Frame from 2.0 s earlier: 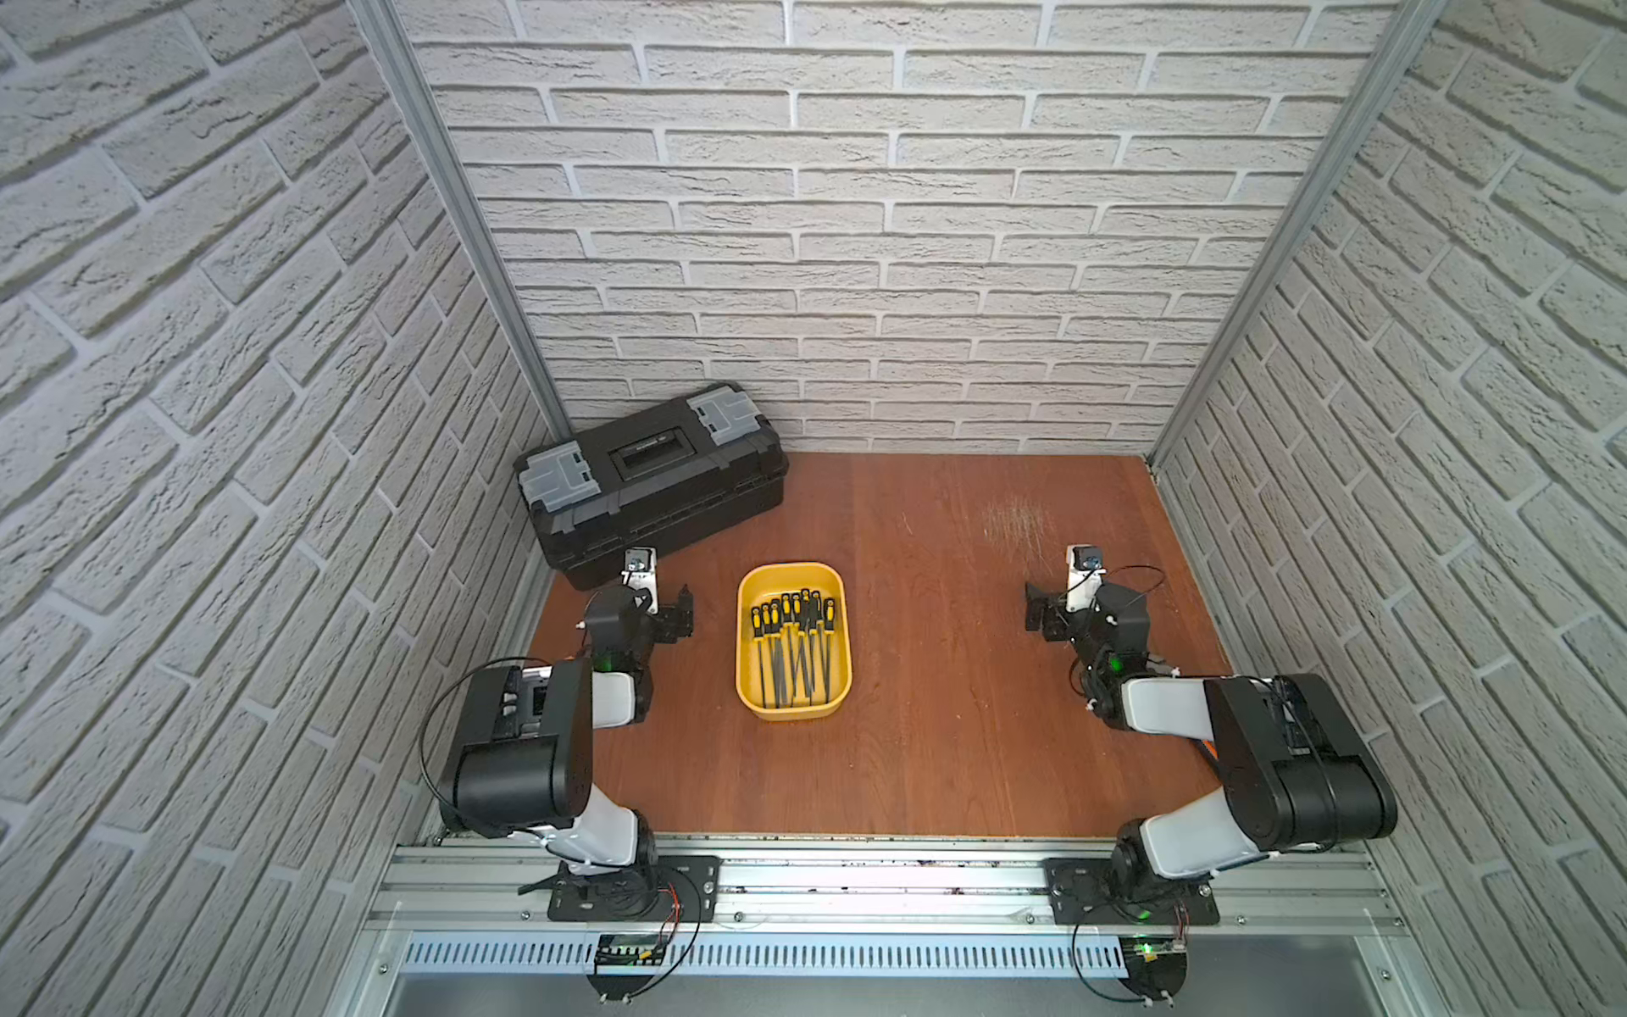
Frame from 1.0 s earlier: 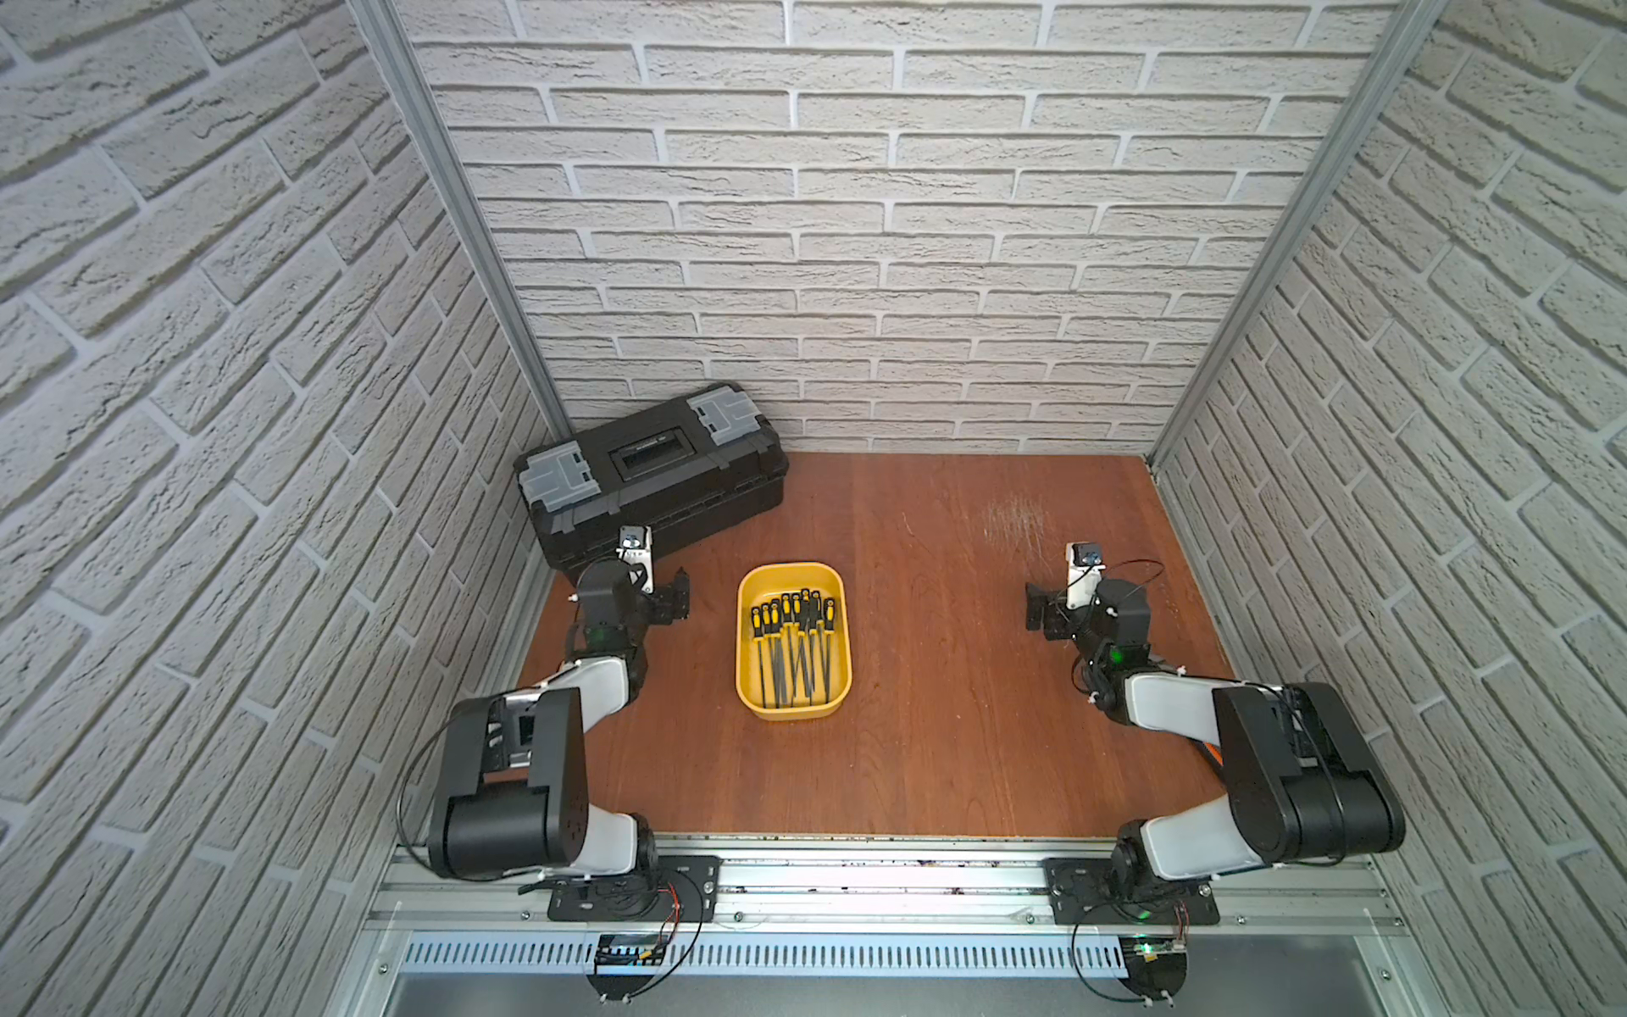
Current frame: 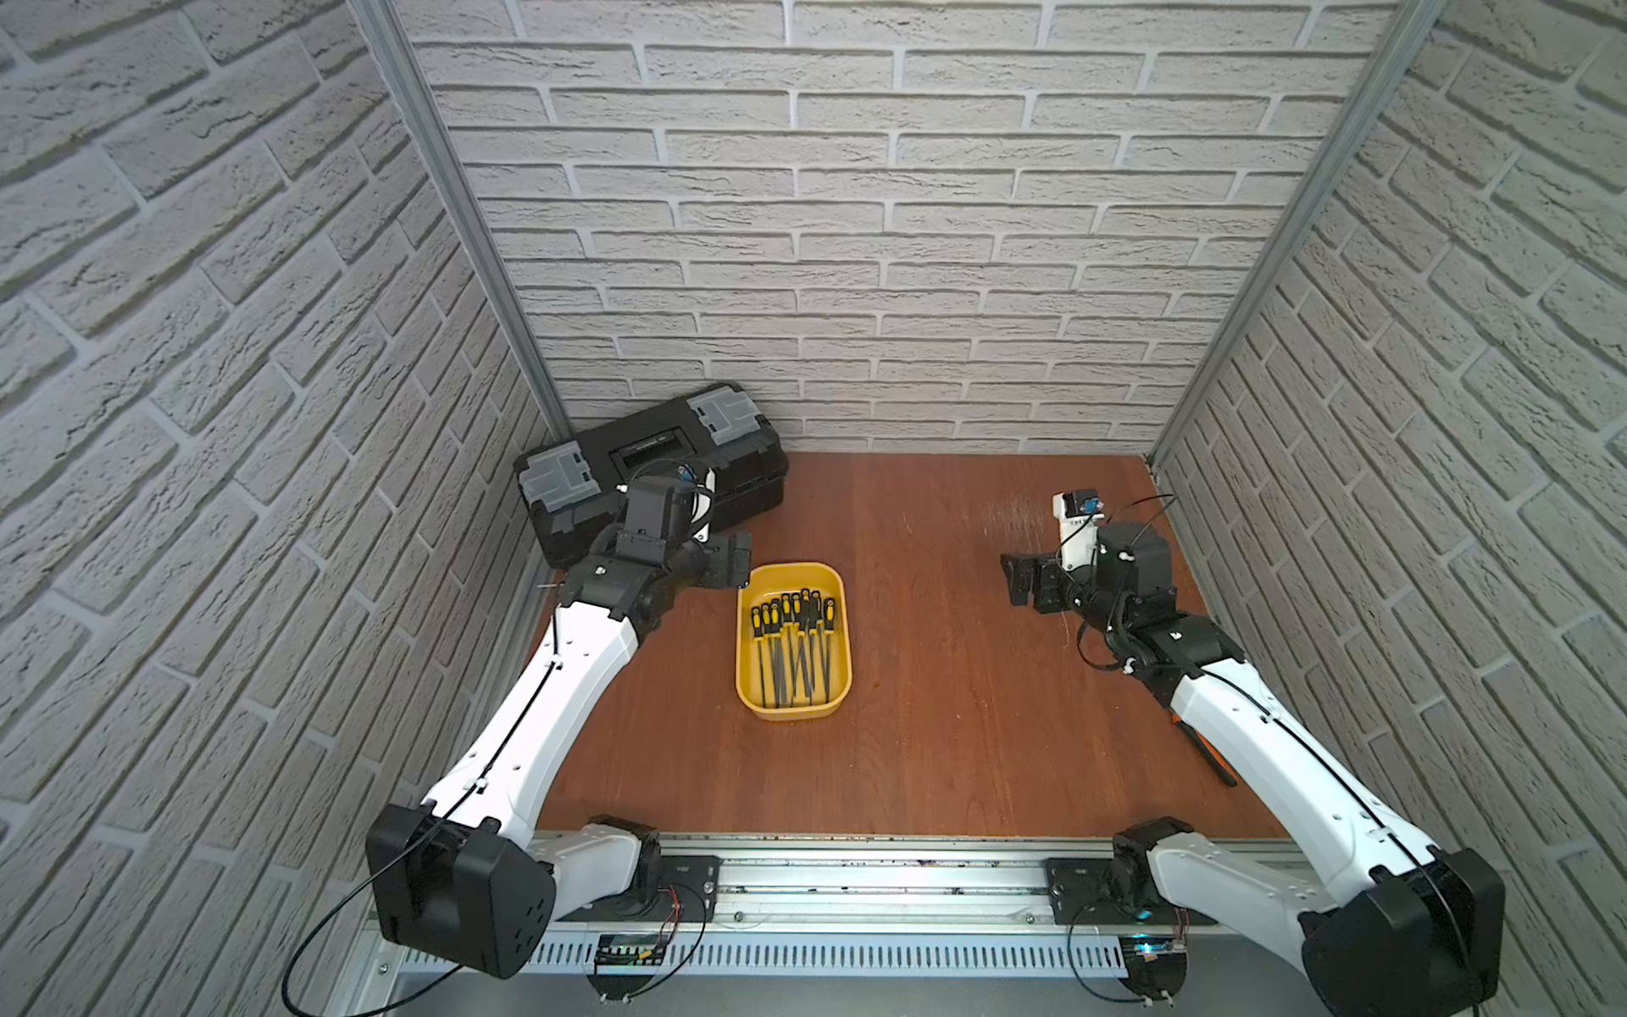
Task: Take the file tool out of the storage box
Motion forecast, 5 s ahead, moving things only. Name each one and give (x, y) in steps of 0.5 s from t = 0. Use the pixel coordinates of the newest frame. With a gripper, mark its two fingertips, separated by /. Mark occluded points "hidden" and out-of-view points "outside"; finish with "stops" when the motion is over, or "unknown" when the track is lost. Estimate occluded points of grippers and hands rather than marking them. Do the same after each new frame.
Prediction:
black and yellow handled file: (798, 646) (798, 646) (798, 646) (798, 646) (798, 646) (798, 646) (798, 646) (803, 643) (811, 620) (816, 585) (829, 578)
robot's left gripper: (683, 543)/(749, 548) (738, 599)/(797, 598) (777, 611)/(825, 610) (793, 610)/(821, 612) (792, 610)/(812, 611) (791, 615)/(809, 616) (793, 615)/(807, 616) (795, 616)/(805, 617) (800, 597)/(810, 598) (813, 565)/(823, 564) (831, 555)/(841, 552)
robot's right gripper: (1002, 558)/(1065, 551) (985, 595)/(1042, 584) (968, 623)/(1014, 606) (975, 634)/(1019, 615) (976, 634)/(1021, 615) (977, 634)/(1022, 616) (979, 634)/(1025, 617) (979, 634)/(1026, 617) (977, 639)/(1018, 626) (948, 646)/(977, 639) (869, 636)/(894, 631)

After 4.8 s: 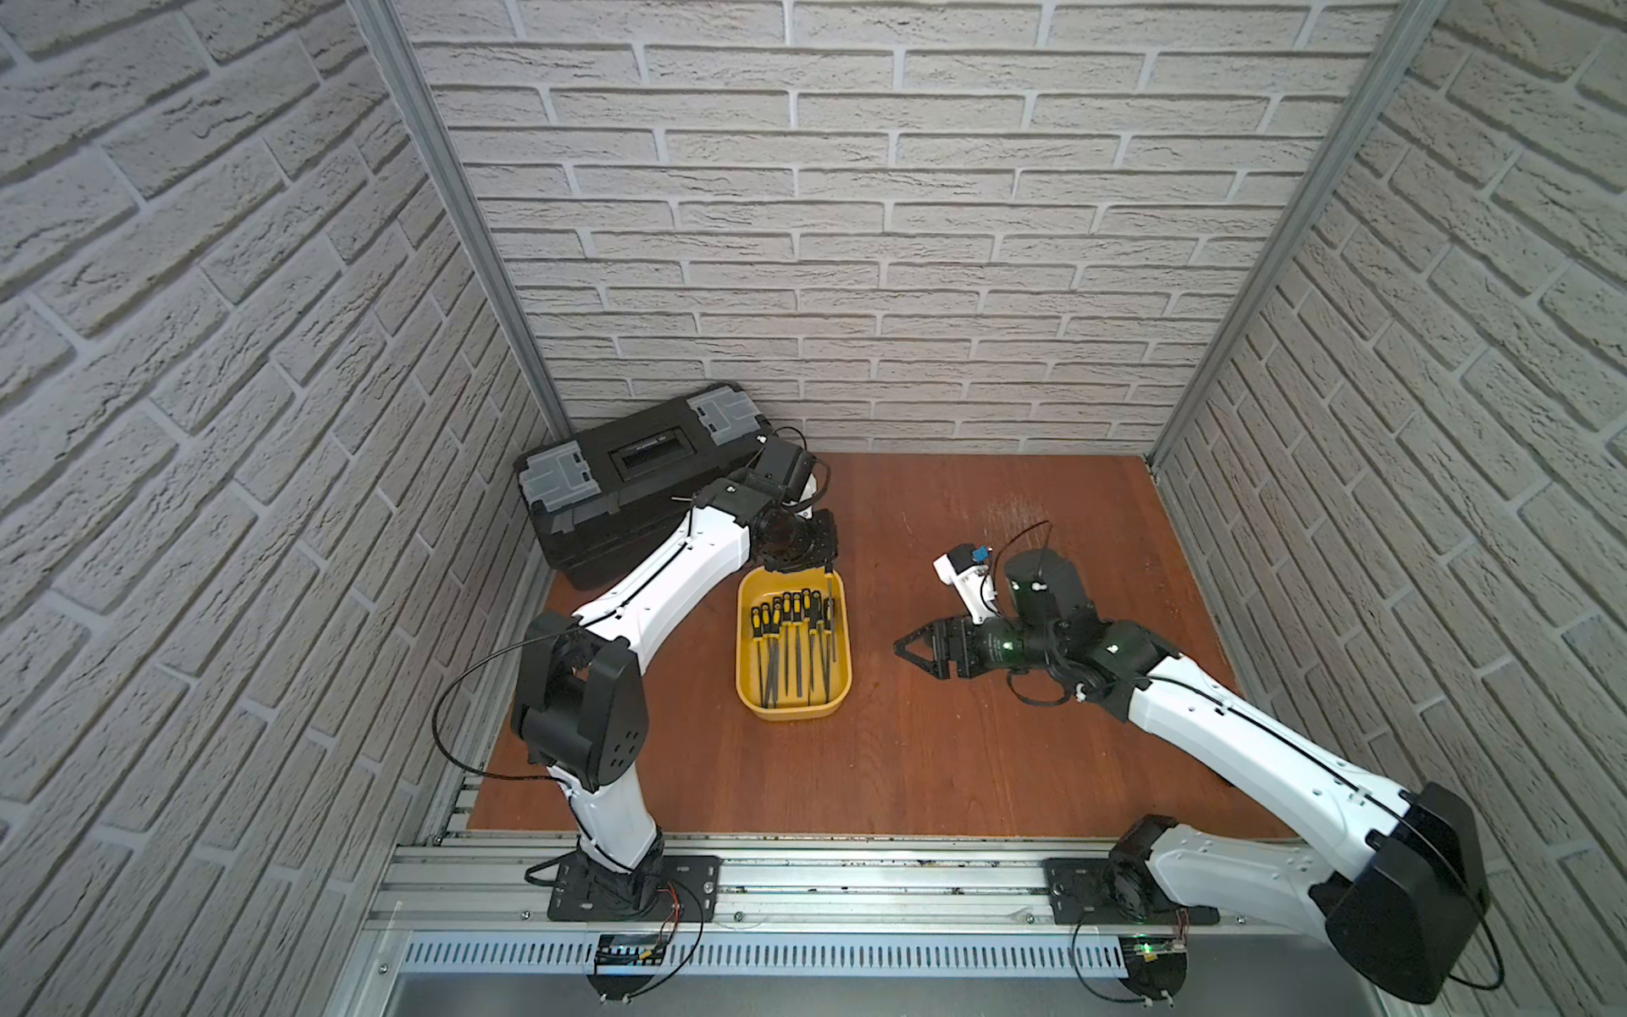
black and yellow handled file: (824, 577) (836, 579) (844, 580) (844, 580) (844, 580) (844, 580) (877, 584) (918, 589) (969, 600) (972, 620) (976, 631)
robot's left gripper: (825, 556)/(835, 554) (836, 554)/(845, 551) (838, 554)/(847, 551) (837, 552)/(846, 548) (835, 551)/(845, 547) (829, 553)/(849, 545) (799, 545)/(834, 529) (782, 548)/(820, 533) (780, 556)/(818, 541) (778, 565)/(824, 550) (773, 571)/(825, 553)
robot's right gripper: (895, 649)/(924, 642) (844, 621)/(866, 617) (835, 608)/(848, 606) (837, 609)/(845, 608) (840, 608)/(845, 608) (840, 610)/(844, 609) (857, 616)/(861, 615) (920, 611)/(925, 610) (980, 622)/(986, 621) (984, 647)/(990, 646) (980, 646)/(991, 644)

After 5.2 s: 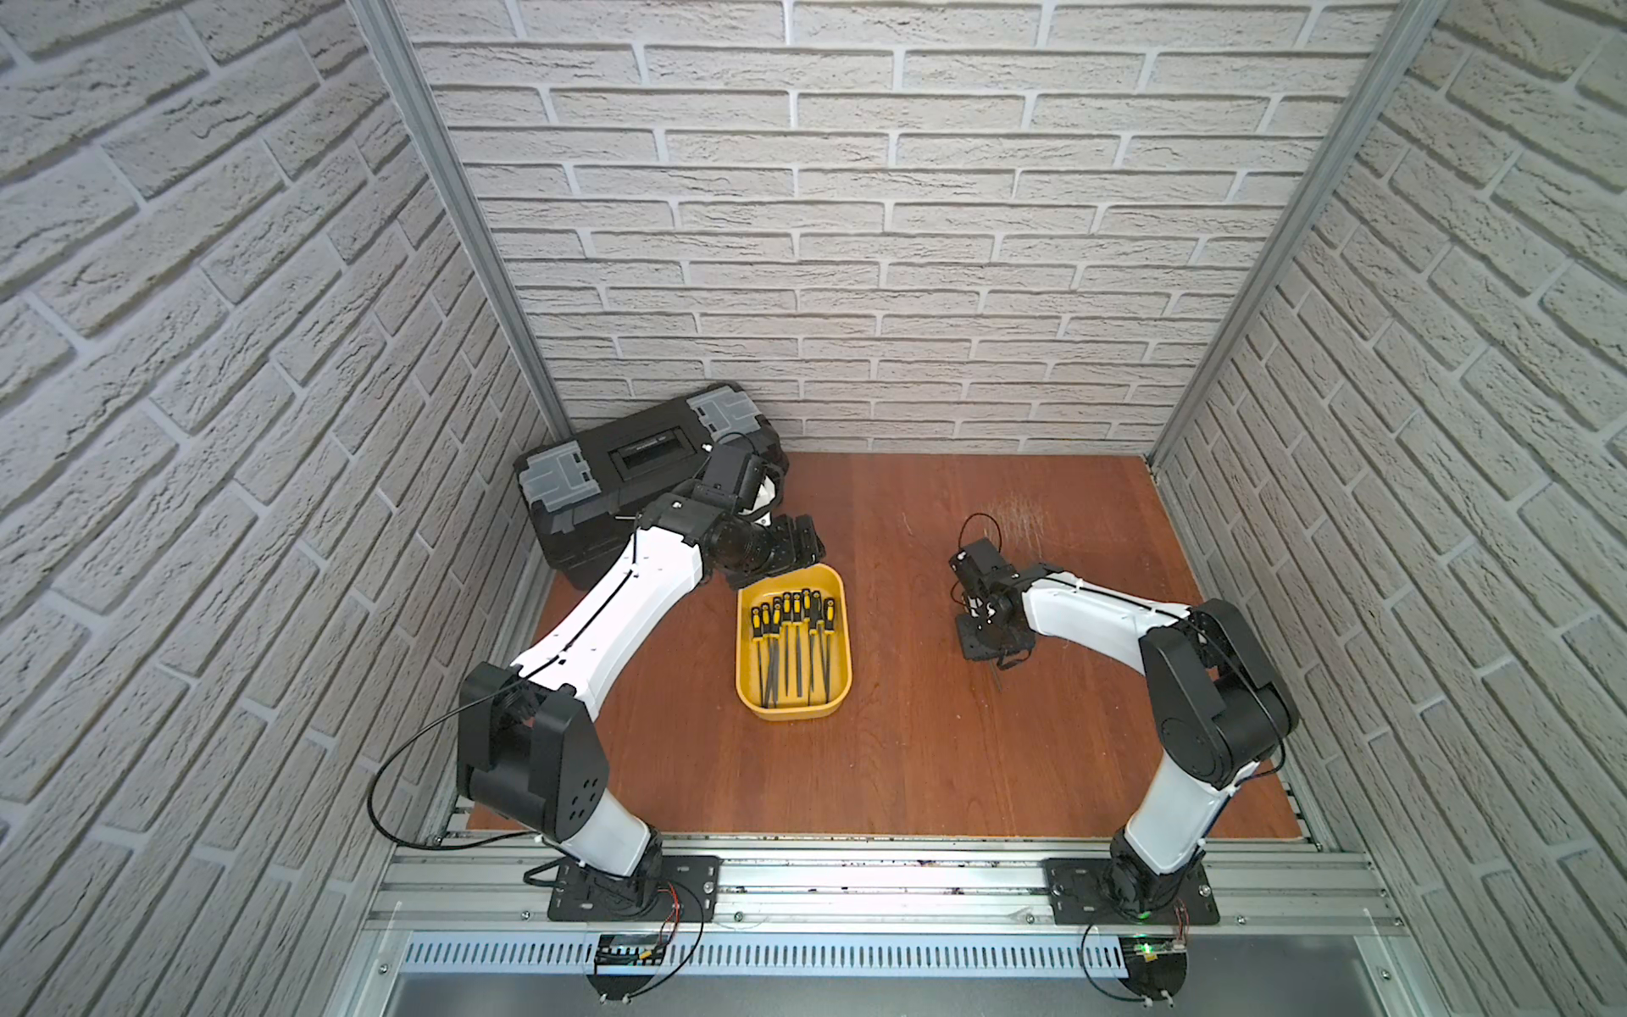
black and yellow handled file: (813, 643) (813, 643) (813, 643) (813, 643) (813, 643) (813, 643) (813, 643) (814, 637) (819, 617) (829, 590) (826, 595)
robot's left gripper: (772, 571)/(824, 554) (766, 586)/(820, 572) (779, 598)/(828, 591) (794, 614)/(829, 611) (797, 611)/(824, 611) (802, 608)/(822, 609) (805, 611)/(823, 612) (809, 611)/(819, 612) (813, 585)/(822, 584) (824, 558)/(832, 555) (819, 564)/(828, 561)
robot's right gripper: (979, 647)/(991, 645) (969, 627)/(999, 624) (942, 615)/(995, 609) (943, 635)/(989, 625) (944, 634)/(990, 626) (945, 634)/(992, 625) (947, 633)/(995, 624) (948, 636)/(995, 628) (940, 652)/(984, 643) (898, 661)/(929, 652) (864, 636)/(889, 626)

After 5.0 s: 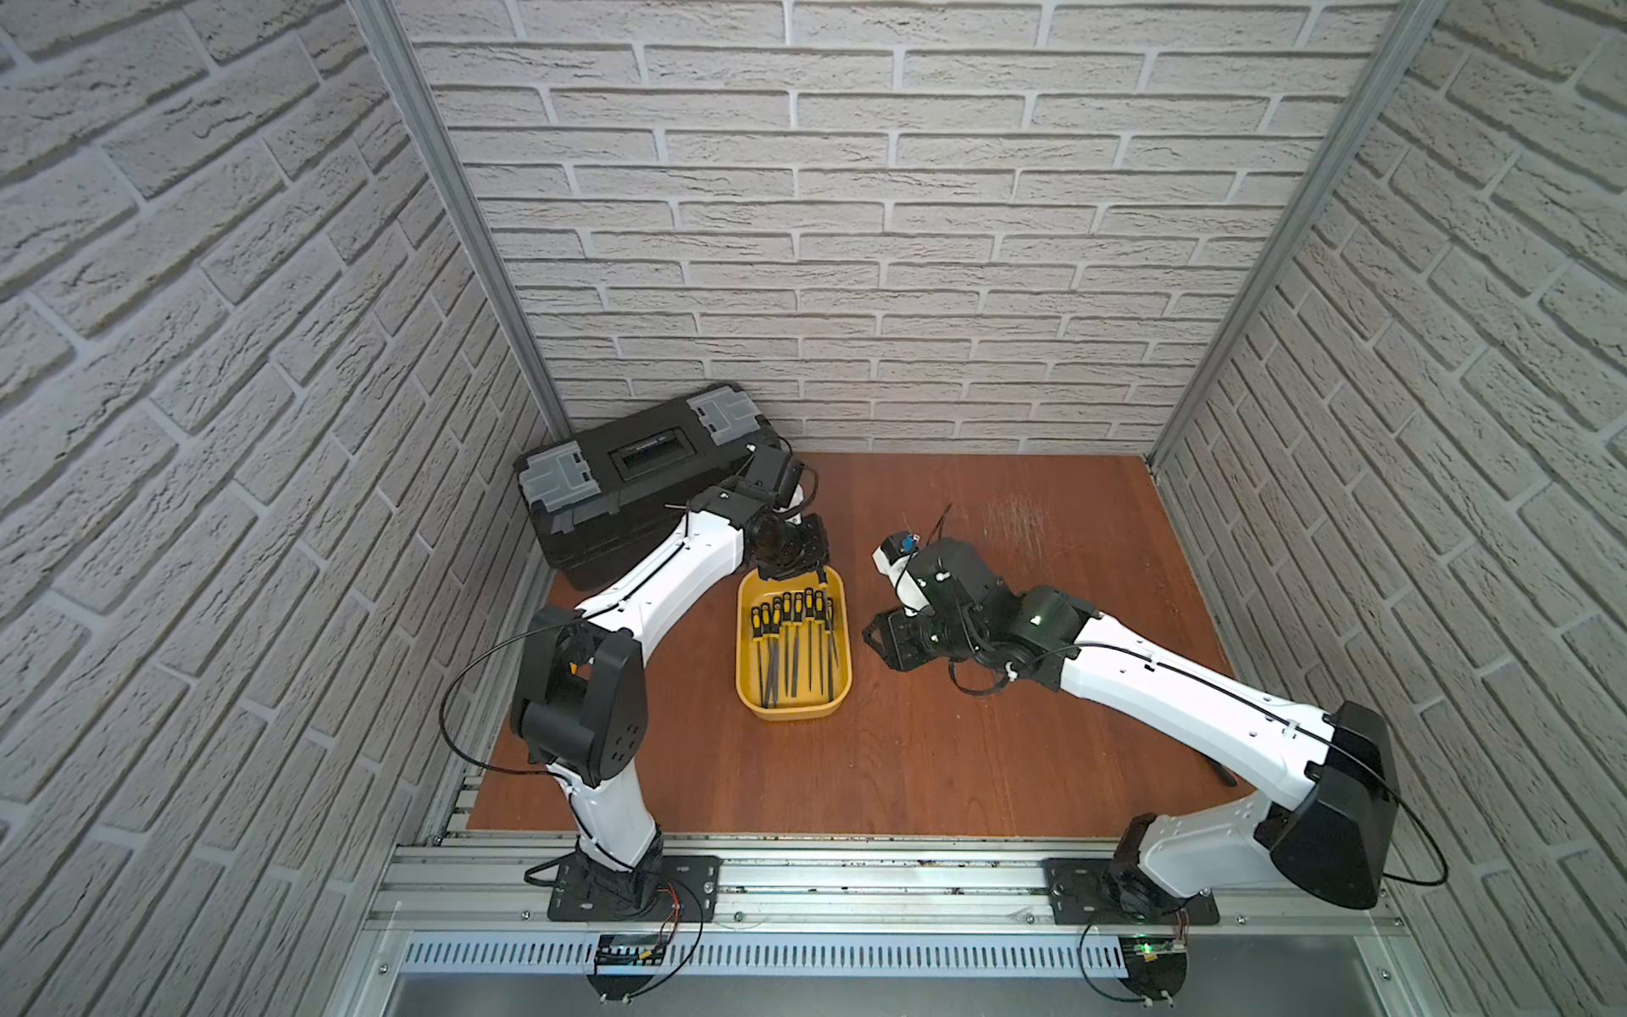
black and yellow handled file: (826, 595) (831, 592) (837, 590) (843, 588) (845, 587) (846, 587) (847, 587) (847, 587) (870, 590) (886, 608) (884, 648)
robot's left gripper: (819, 564)/(828, 561) (823, 563)/(832, 559) (834, 555)/(842, 551) (836, 554)/(844, 551) (839, 550)/(847, 546) (840, 548)/(848, 544) (840, 548)/(848, 544) (834, 550)/(855, 540) (814, 545)/(854, 527) (791, 546)/(833, 528) (790, 547)/(832, 530)
robot's right gripper: (864, 636)/(889, 626) (843, 652)/(865, 642) (834, 646)/(854, 639) (848, 633)/(864, 628) (844, 633)/(858, 629) (847, 630)/(856, 628) (851, 630)/(856, 630) (852, 630)/(856, 629) (869, 634)/(874, 633) (914, 635)/(922, 634) (938, 655)/(945, 653)

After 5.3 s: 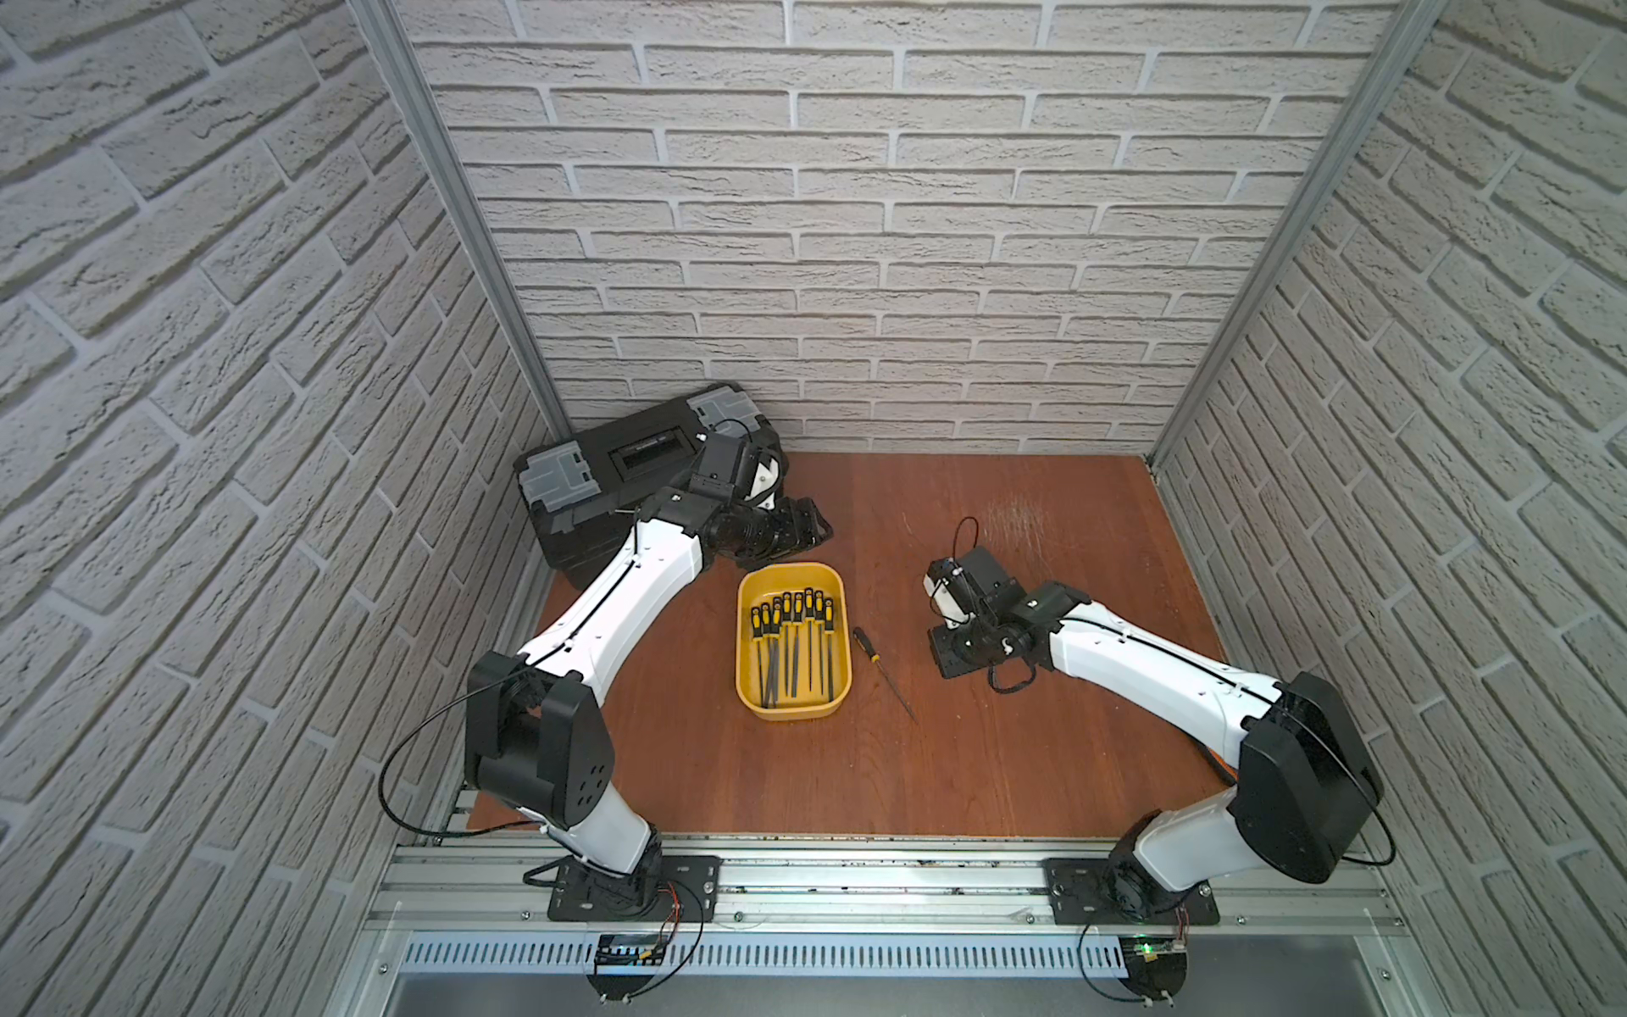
black and yellow handled file: (882, 671) (882, 671) (882, 671) (882, 671) (882, 671) (882, 671) (882, 671) (894, 665) (916, 650) (943, 642) (959, 645)
robot's left gripper: (790, 551)/(831, 534) (784, 558)/(830, 541) (779, 573)/(834, 557) (764, 566)/(819, 547) (748, 565)/(803, 544) stops
robot's right gripper: (937, 655)/(944, 653) (931, 657)/(944, 653) (915, 661)/(942, 652) (893, 680)/(916, 668) (884, 690)/(899, 680) (888, 693)/(899, 687) (892, 691)/(893, 690) (897, 686)/(899, 685) (936, 666)/(937, 665) (953, 655)/(955, 655) (967, 658)/(969, 657)

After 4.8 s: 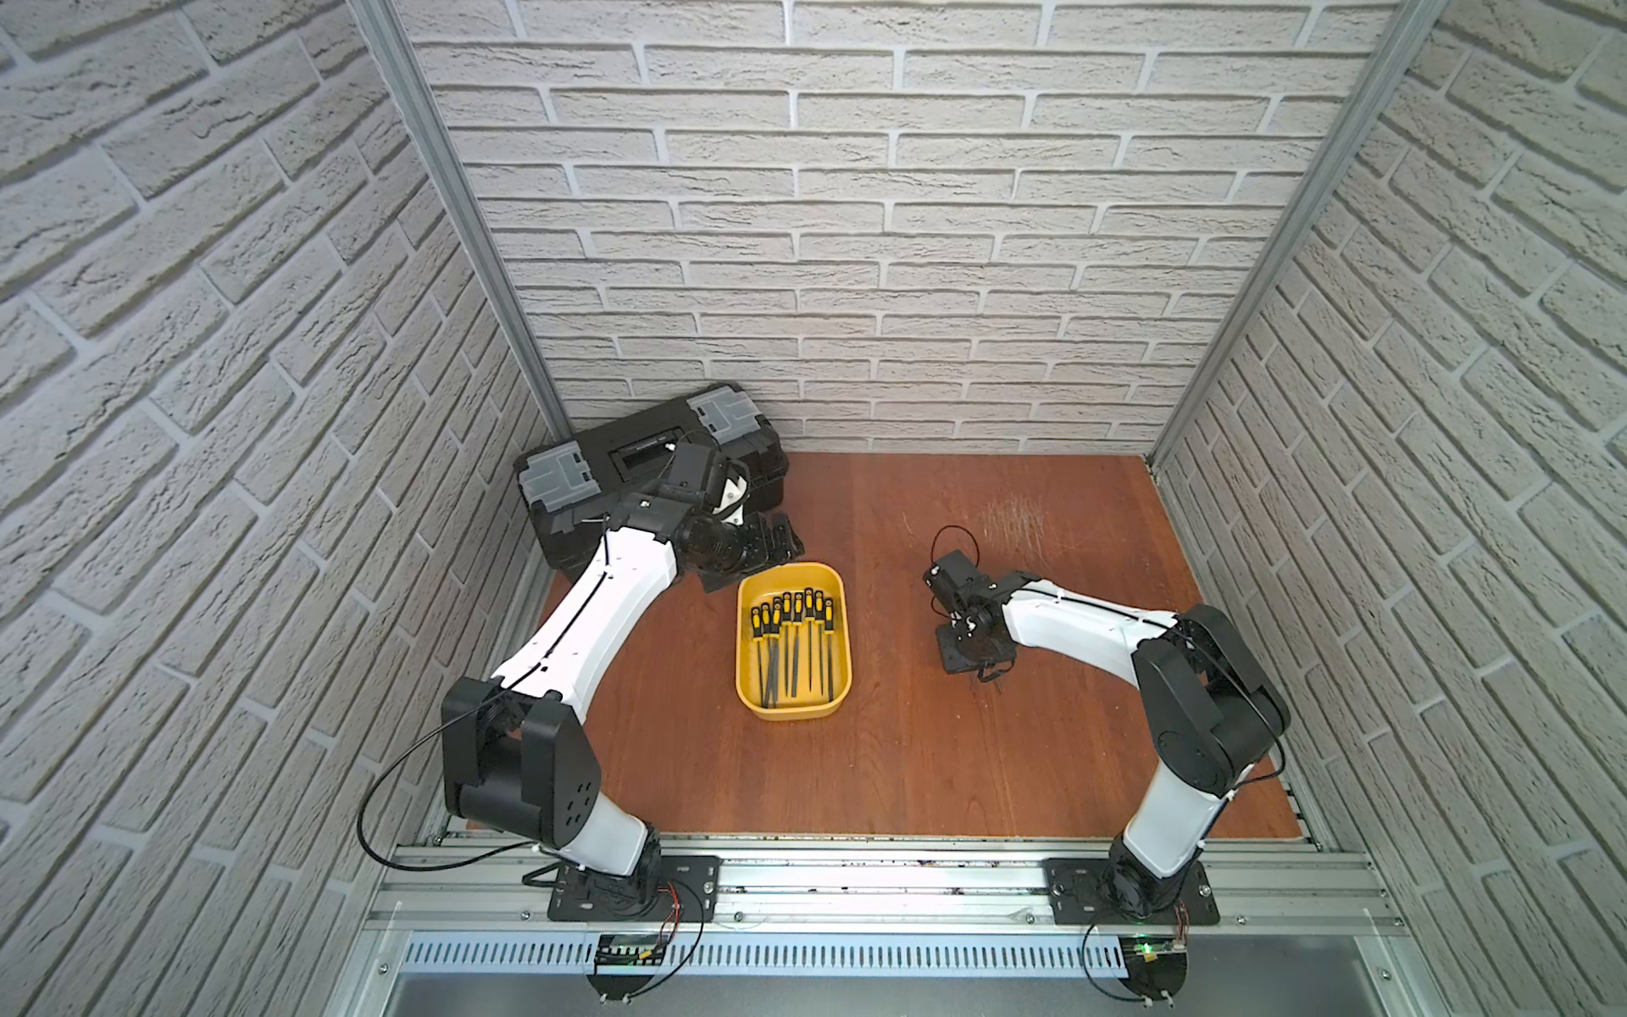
robot's left gripper: (747, 572)/(801, 550) (747, 575)/(801, 553) (747, 575)/(801, 553) (747, 575)/(802, 554) (772, 583)/(827, 574) (778, 593)/(817, 592) (774, 603)/(804, 604) (771, 608)/(796, 609) (768, 612)/(790, 613) stops

